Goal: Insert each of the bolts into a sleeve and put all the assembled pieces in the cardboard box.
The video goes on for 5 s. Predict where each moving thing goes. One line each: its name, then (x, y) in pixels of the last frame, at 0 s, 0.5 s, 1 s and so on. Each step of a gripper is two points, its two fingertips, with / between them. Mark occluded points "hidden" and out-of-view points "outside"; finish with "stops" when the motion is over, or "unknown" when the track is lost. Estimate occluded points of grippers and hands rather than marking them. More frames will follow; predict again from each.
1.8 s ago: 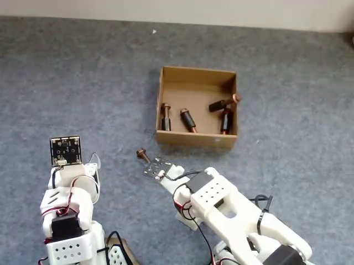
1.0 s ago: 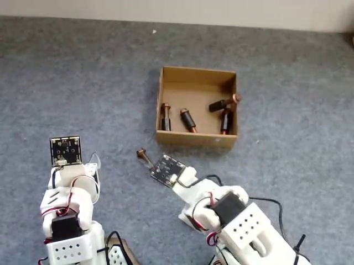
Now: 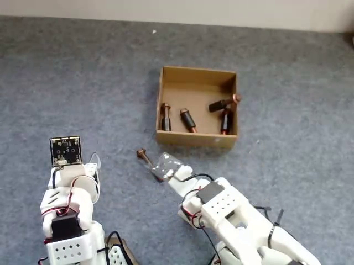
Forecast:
copper bolt: (150, 165) (150, 165) (150, 165) (150, 165) (149, 164) (145, 164) (139, 156) (127, 136) (123, 124) (131, 134) (141, 145)
black sleeve: hidden hidden (196, 177) (202, 174) (205, 172) (205, 172) (205, 169) (206, 161) (179, 159) (155, 171) (151, 172)
left gripper: (71, 156)/(94, 153) (72, 156)/(96, 153) (93, 154)/(117, 155) (116, 152)/(140, 155) (132, 152)/(153, 156) (136, 154)/(150, 156) (133, 148)/(143, 149) (121, 127)/(131, 128) (114, 116)/(127, 115) (119, 127)/(134, 124) (130, 137)/(145, 136)
right gripper: (186, 207)/(196, 199) (186, 200)/(196, 192) (191, 176)/(202, 171) (196, 172)/(208, 168) (199, 169)/(211, 166) (199, 169)/(211, 166) (198, 166)/(211, 163) (198, 157)/(213, 154) (170, 159)/(184, 149) (144, 172)/(157, 159) (140, 174)/(152, 160)

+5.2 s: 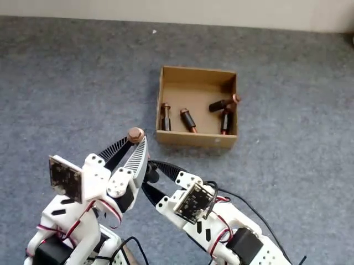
copper bolt: (142, 147) (145, 154) (151, 154) (163, 155) (196, 133) (206, 102) (205, 90) (191, 94) stops
black sleeve: (151, 173) (154, 169) (160, 164) (167, 160) (196, 137) (206, 106) (205, 93) (195, 120) stops
left gripper: (131, 137)/(145, 136) (136, 146)/(150, 146) (140, 148)/(155, 148) (143, 151)/(170, 163) (116, 150)/(132, 154) (108, 149)/(121, 151) (107, 149)/(121, 150) (101, 149)/(116, 150) (101, 149)/(116, 150) (103, 158)/(117, 159) (105, 166)/(118, 168)
right gripper: (140, 175)/(152, 161) (143, 172)/(154, 158) (150, 168)/(161, 153) (159, 161)/(170, 146) (187, 134)/(204, 126) (198, 103)/(214, 99) (197, 91)/(212, 88) (213, 86)/(233, 84) (227, 115)/(242, 116) (225, 135)/(239, 135) (223, 155)/(235, 155)

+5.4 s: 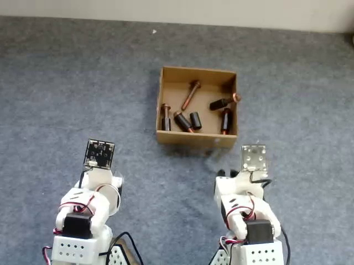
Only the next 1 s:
left gripper: (106, 173)/(119, 176) (106, 180)/(119, 182) (106, 186)/(118, 188)
right gripper: (221, 171)/(233, 171) (221, 177)/(233, 177) (221, 184)/(232, 184)

